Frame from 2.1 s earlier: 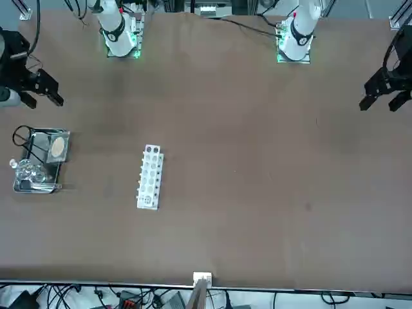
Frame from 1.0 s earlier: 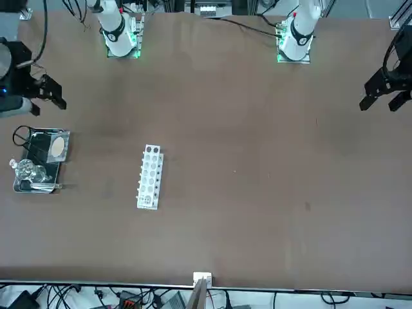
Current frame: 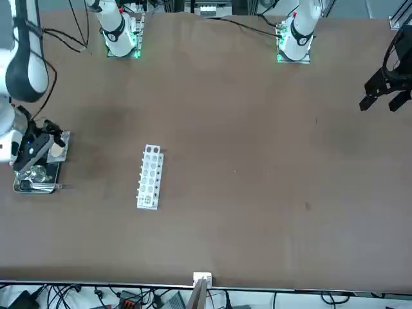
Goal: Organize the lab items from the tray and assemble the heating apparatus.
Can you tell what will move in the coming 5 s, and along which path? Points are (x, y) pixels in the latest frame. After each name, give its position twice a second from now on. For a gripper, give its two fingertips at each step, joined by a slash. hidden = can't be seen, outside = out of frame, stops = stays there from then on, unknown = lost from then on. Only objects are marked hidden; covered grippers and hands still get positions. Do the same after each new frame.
left gripper: (64, 145)/(42, 158) (61, 154)/(48, 177) (60, 163)/(49, 184) (60, 170)/(51, 191) (61, 173)/(53, 193) (63, 177)/(55, 196) (64, 179)/(57, 196) (64, 179)/(58, 195) (64, 180)/(59, 194) (63, 182)/(58, 195) (62, 185)/(58, 195)

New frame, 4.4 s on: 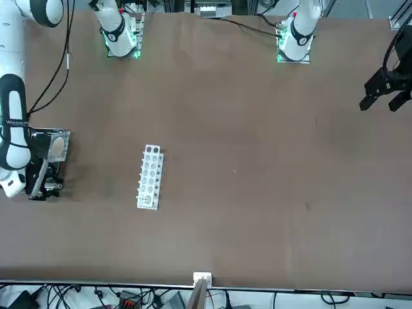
glass test tube: (46, 186) (46, 187) (46, 189) (46, 194) (53, 196) (79, 194) (109, 192) (126, 191) (136, 192) (139, 194) (141, 195)
left gripper: (63, 181)/(59, 194) (62, 184)/(58, 195) (61, 187)/(57, 196) (62, 192)/(59, 201) (68, 194)/(65, 204) (92, 191)/(89, 201) (116, 188)/(113, 199) (131, 186)/(128, 197) (139, 185)/(137, 197) (141, 186)/(139, 198) (143, 187)/(141, 198)

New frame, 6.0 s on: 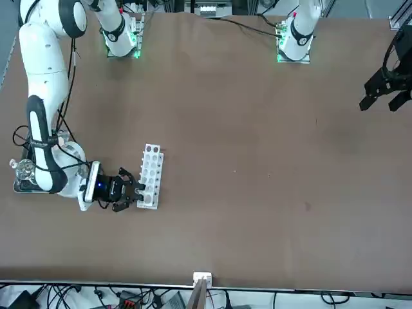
left gripper: (145, 187)/(144, 198) (144, 185)/(141, 203) (133, 181)/(129, 207) (113, 179)/(110, 206) (81, 172)/(78, 201) (41, 162)/(41, 194) (30, 162)/(21, 182) (19, 165)/(15, 172) (21, 170)/(22, 174) (24, 166)/(26, 170) (25, 164)/(27, 168)

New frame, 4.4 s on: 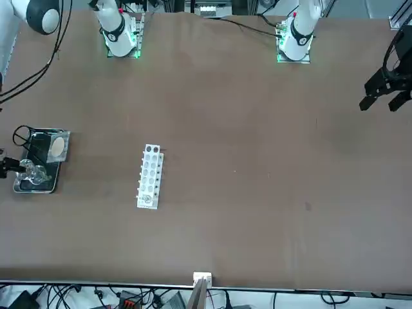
glass alcohol lamp: (24, 169) (24, 169) (24, 169) (24, 169) (24, 169) (24, 169) (24, 169) (39, 168) (54, 166) (68, 165) (86, 151)
left gripper: (23, 167)/(25, 171) (25, 164)/(27, 168) (25, 163)/(27, 167) (25, 163)/(27, 167) (26, 163)/(28, 167) (26, 163)/(28, 167) (25, 164)/(26, 167) (39, 162)/(40, 166) (53, 160)/(54, 164) (66, 158)/(68, 162) (86, 145)/(87, 149)

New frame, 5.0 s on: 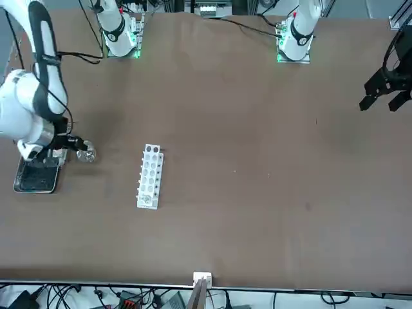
glass alcohol lamp: (86, 151) (89, 153) (91, 155) stops
left gripper: (86, 145)/(87, 149) (89, 147)/(90, 151) (92, 150)/(94, 154) (94, 151)/(96, 155) (88, 148)/(90, 155) (65, 142)/(66, 149) (46, 137)/(44, 144) (35, 140)/(33, 144) (30, 141)/(28, 145) (29, 144)/(27, 148) (27, 145)/(25, 149)

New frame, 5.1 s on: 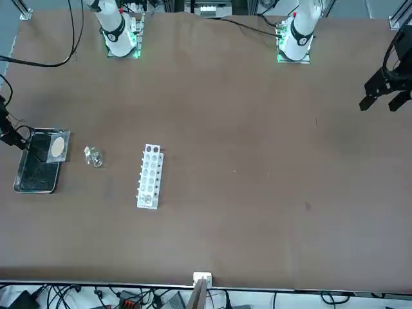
black wire tripod stand: (29, 141) (29, 141) (29, 140) (29, 140) (28, 141) (23, 147) (23, 152) (39, 151) (56, 150) (73, 149) (76, 147)
left gripper: (26, 145)/(24, 149) (28, 147)/(26, 151) (28, 147)/(26, 151) (28, 147)/(26, 151) (28, 147)/(26, 151) (24, 153)/(22, 156) (24, 160)/(22, 163) (45, 156)/(42, 160) (65, 153)/(63, 156) (85, 149)/(83, 153) (88, 147)/(85, 151)

